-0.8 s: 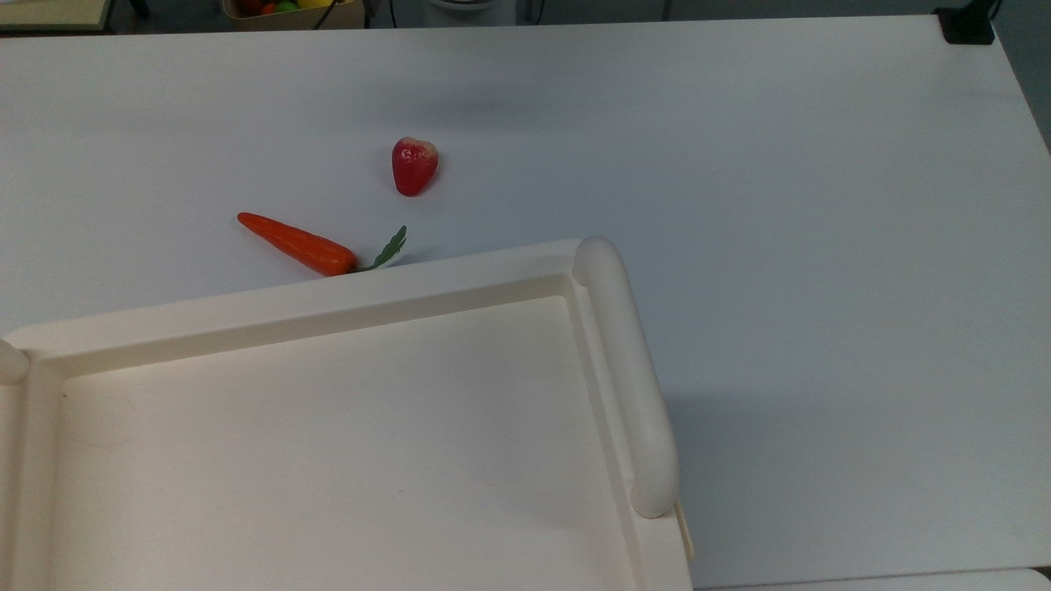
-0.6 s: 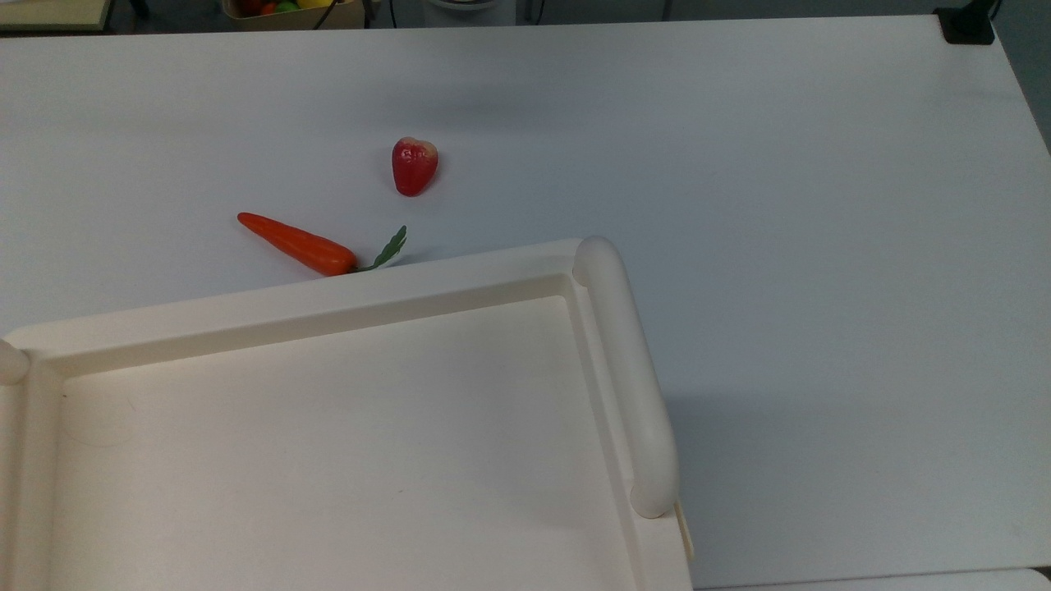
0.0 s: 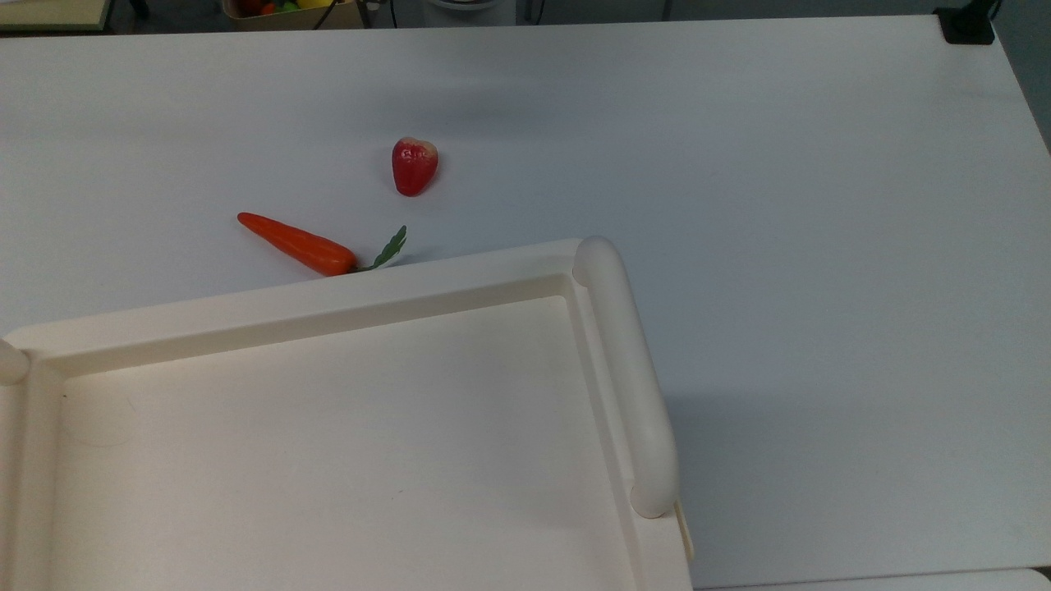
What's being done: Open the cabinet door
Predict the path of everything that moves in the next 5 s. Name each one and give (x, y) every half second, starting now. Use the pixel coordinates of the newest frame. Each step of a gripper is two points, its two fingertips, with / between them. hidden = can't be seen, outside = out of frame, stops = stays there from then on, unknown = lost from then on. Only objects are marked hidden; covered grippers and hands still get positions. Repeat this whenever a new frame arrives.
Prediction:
cream cabinet door: hidden hidden hidden hidden hidden hidden hidden hidden hidden (324, 287) (276, 246)
gripper: (293, 3)/(373, 22) (290, 18)/(372, 32) (323, 109)/(412, 115) (385, 213)/(481, 212) (496, 310)/(587, 303) (490, 319)/(574, 314) (477, 323)/(536, 322) (497, 329)/(515, 328) (495, 318)/(513, 318) (457, 232)/(474, 232) (341, 128)/(405, 135)

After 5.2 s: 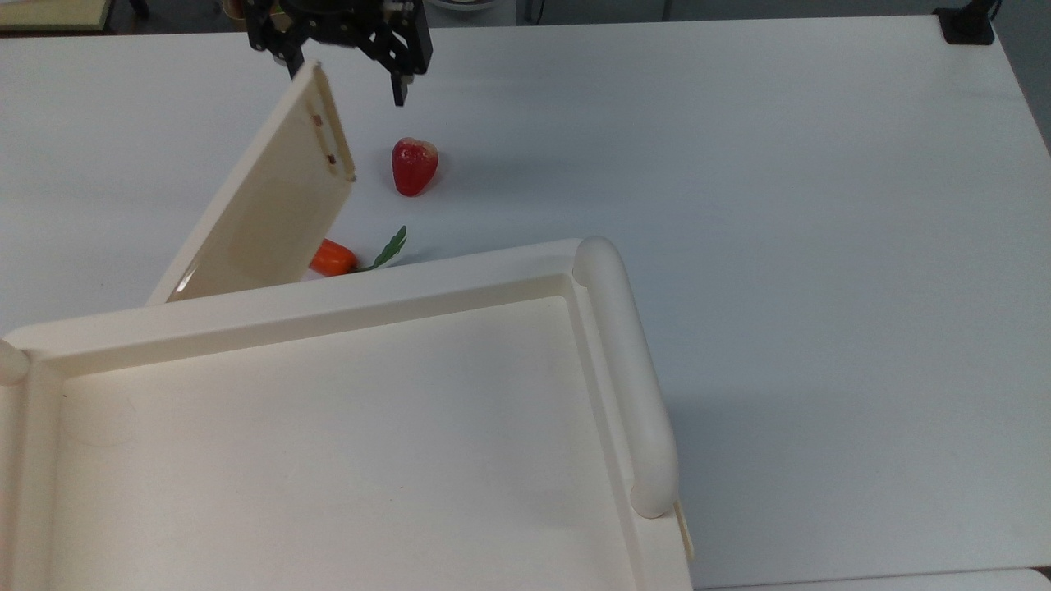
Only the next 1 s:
cream cabinet door: (250, 231) (200, 222) (170, 224)
gripper: (310, 84)/(400, 97) (282, 40)/(367, 54) (267, 7)/(350, 21)

